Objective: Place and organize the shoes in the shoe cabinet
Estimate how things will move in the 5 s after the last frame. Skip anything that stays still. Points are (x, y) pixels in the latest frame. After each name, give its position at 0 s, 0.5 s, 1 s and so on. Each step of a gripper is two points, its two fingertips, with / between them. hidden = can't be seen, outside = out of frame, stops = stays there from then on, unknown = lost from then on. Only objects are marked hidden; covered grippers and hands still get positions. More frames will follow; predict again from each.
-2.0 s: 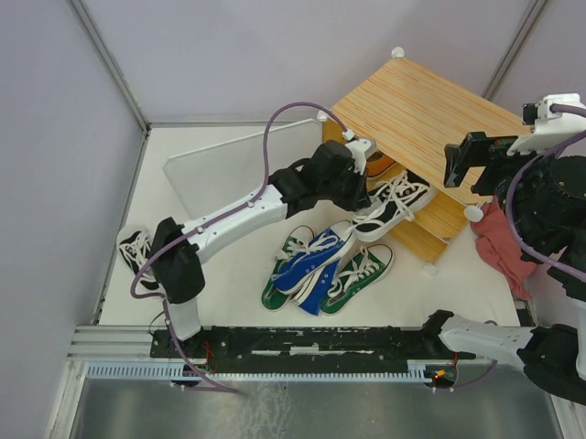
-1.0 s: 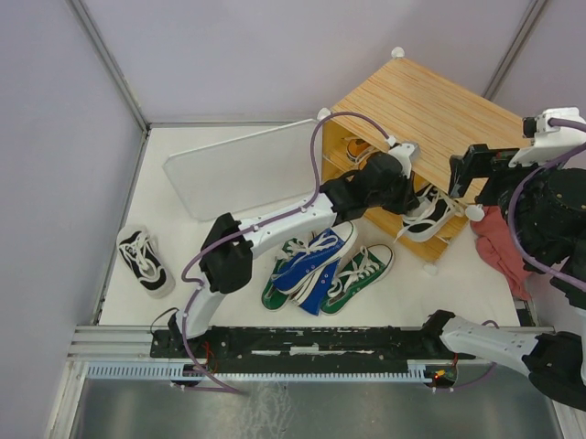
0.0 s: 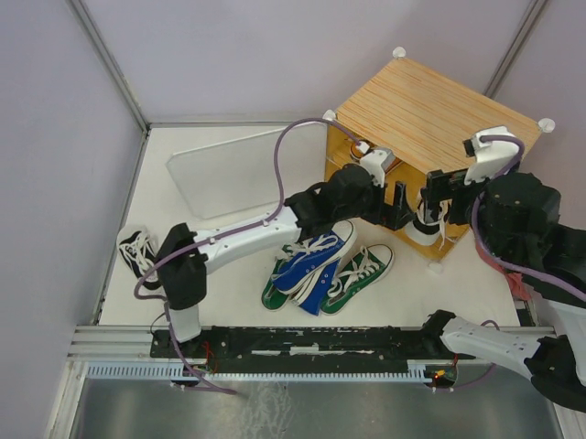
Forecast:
black sneaker: (436, 212) (439, 208) (442, 204) (443, 202) (444, 200) (445, 198) (446, 200) (447, 203) (445, 202) (453, 195) (453, 193)
robot's left gripper: (386, 205)/(413, 217) (295, 217)/(325, 228) (256, 229)/(287, 236) (252, 231)/(283, 237) (246, 232)/(277, 237) (240, 231)/(270, 235) (240, 233)/(270, 237) (237, 233)/(268, 237) stops
robot's right gripper: (423, 188)/(469, 177) (397, 228)/(435, 214) (397, 219)/(429, 211) (408, 216)/(432, 211) (427, 212)/(427, 212) (435, 196)/(435, 196) (426, 208)/(444, 205) (429, 212)/(434, 211) (433, 202)/(433, 202) (445, 191)/(445, 191) (436, 196)/(446, 195)

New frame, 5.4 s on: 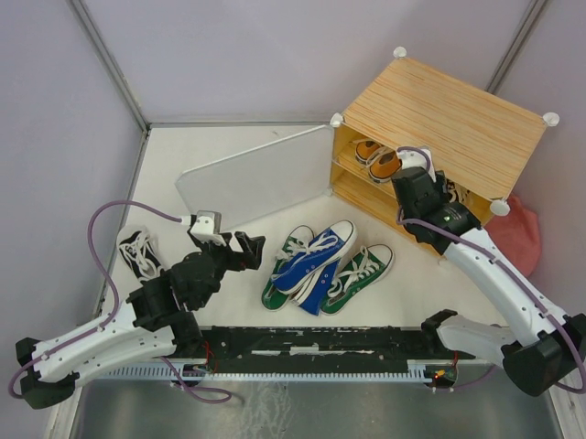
black sneaker: (452, 192) (450, 197) (451, 203) (456, 202) (459, 201) hidden hidden hidden (460, 199) (447, 204) (418, 204)
wooden shoe cabinet: (438, 151) (438, 151) (438, 151) (440, 151) (441, 151) (441, 151) (442, 151) (443, 150) (444, 150) (428, 153) (392, 153)
translucent white cabinet door: (259, 178) (259, 179) (260, 180) (262, 182) (266, 186) (267, 187) (267, 187) (267, 186) (267, 185) (253, 193) (221, 210)
robot's left gripper: (233, 234)/(263, 237) (233, 234)/(263, 237) (231, 233)/(261, 236) (230, 233)/(260, 235) (231, 233)/(262, 236) (234, 233)/(264, 236) (232, 231)/(262, 233) (225, 230)/(255, 231) (225, 231)/(254, 233) (224, 231)/(253, 232) (220, 232)/(249, 233)
robot's right gripper: (415, 204)/(439, 200) (375, 212)/(405, 203) (402, 202)/(437, 196) (410, 205)/(444, 200) (391, 220)/(421, 210) (372, 203)/(400, 188) (376, 175)/(402, 155) (389, 151)/(417, 134) (407, 140)/(413, 135) (388, 143)/(388, 143) (357, 146)/(357, 146)

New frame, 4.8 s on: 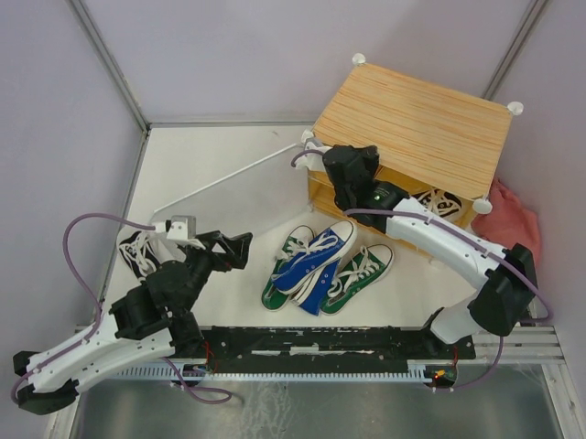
black sneaker: (432, 206) (403, 203) (395, 207) (390, 209) (390, 209) (392, 209) (394, 209) (402, 204) (408, 203) (413, 202) (416, 201)
wooden shoe cabinet: (407, 154) (376, 153) (373, 153) stops
translucent white cabinet door: (235, 203) (205, 217) (202, 218) stops
robot's left gripper: (222, 231)/(251, 233) (220, 232)/(249, 234) (230, 233)/(261, 238) (287, 218)/(316, 234) (339, 213)/(365, 238) (361, 210)/(378, 227) (372, 216)/(372, 216) (390, 209)/(390, 209) (401, 202)/(401, 202) (412, 204)/(412, 204) (413, 206)/(432, 215)
robot's right gripper: (371, 148)/(371, 148) (336, 148)/(337, 147) (308, 160)/(341, 135) (389, 147)/(433, 137) (406, 155)/(448, 150) (411, 156)/(451, 153) (404, 161)/(442, 158) stops

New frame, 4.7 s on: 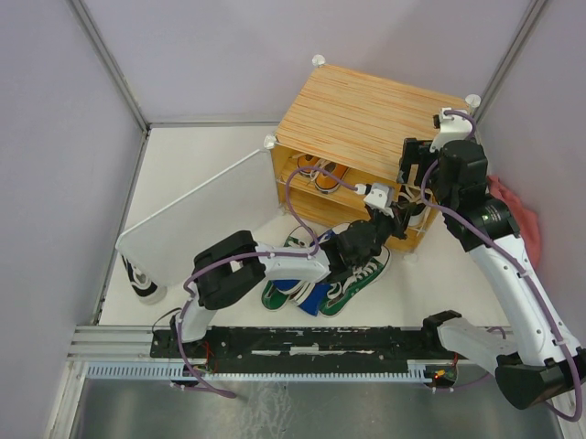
black sneaker: (141, 270) (141, 270) hidden (141, 270) (141, 270) (141, 270) (141, 270) (141, 270) (141, 269) (144, 262) (143, 258)
translucent white cabinet door: (201, 219) (201, 220) (201, 220) (201, 220) (201, 220) (202, 221) (203, 224) (201, 220) (203, 222) (212, 231) (210, 229)
robot's left gripper: (415, 205)/(415, 205) (405, 204)/(433, 217) (351, 221)/(379, 240) (286, 152)/(325, 170) (164, 111)/(202, 104) (105, 225)/(126, 198) (113, 226)/(127, 196) (90, 197)/(109, 166) (104, 247)/(118, 218) (114, 262)/(125, 233) (126, 271)/(136, 245)
robot's right gripper: (401, 161)/(438, 160) (402, 162)/(439, 161) (401, 162)/(437, 161) (396, 161)/(432, 159) (392, 160)/(427, 157) (383, 160)/(415, 156) stops

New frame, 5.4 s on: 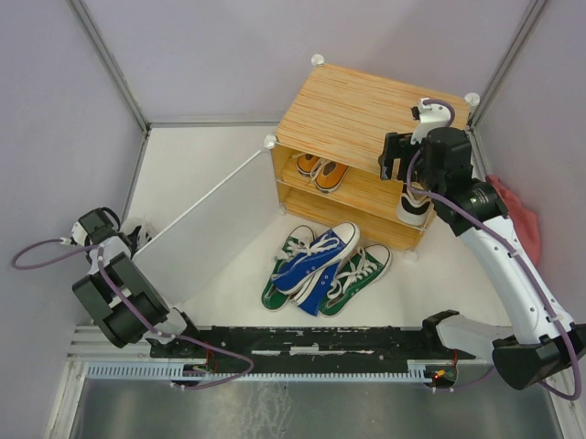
black sneaker: (142, 254) (137, 181) (147, 120) (268, 164) (338, 230) (332, 250) (356, 227) (364, 213) (364, 204) (367, 209) (368, 211)
translucent white cabinet door: (208, 227) (208, 227) (208, 227) (206, 225) (205, 224) (203, 222) (202, 221) (204, 219) (207, 214) (204, 208) (203, 207)
robot's left gripper: (132, 252)/(132, 252) (108, 191)/(108, 191) (131, 89)/(131, 89) (281, 104)/(281, 104) (345, 209)/(345, 209) (336, 225)/(336, 225) (356, 205)/(356, 205) (363, 184)/(363, 184) (361, 173)/(362, 174) (341, 167)/(374, 175) (337, 204)/(364, 222)
robot's right gripper: (380, 160)/(412, 156) (380, 160)/(412, 156) (370, 163)/(402, 157) (384, 156)/(421, 151) (419, 123)/(463, 124) (416, 126)/(459, 125) (409, 133)/(450, 132) (412, 136)/(453, 135) (410, 144)/(450, 142) (408, 153)/(446, 152) (406, 153)/(445, 152)

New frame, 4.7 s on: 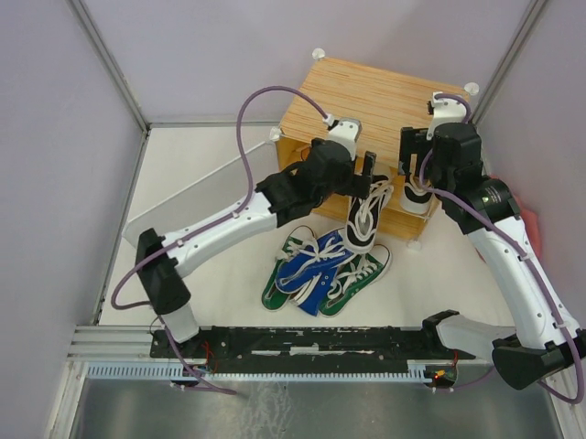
black sneaker: (368, 210) (368, 212) (368, 216) (368, 216) (370, 216) (374, 214) (375, 200) (373, 193) (382, 187) stops
translucent white cabinet door: (203, 207) (203, 207) (203, 207) (203, 207) (203, 207) (203, 206) (202, 205) (203, 204) (204, 202) (206, 193) (205, 190)
blue sneaker: (319, 260) (326, 265) stops
robot's left gripper: (338, 169)/(371, 178) (339, 228)/(364, 247) (345, 233)/(370, 245) (352, 237)/(377, 246) (360, 236)/(376, 241) (364, 233)/(364, 233) (358, 209)/(358, 209) (360, 189)/(360, 189) (369, 178)/(377, 181) (343, 183)/(371, 196) (337, 197)/(365, 213)

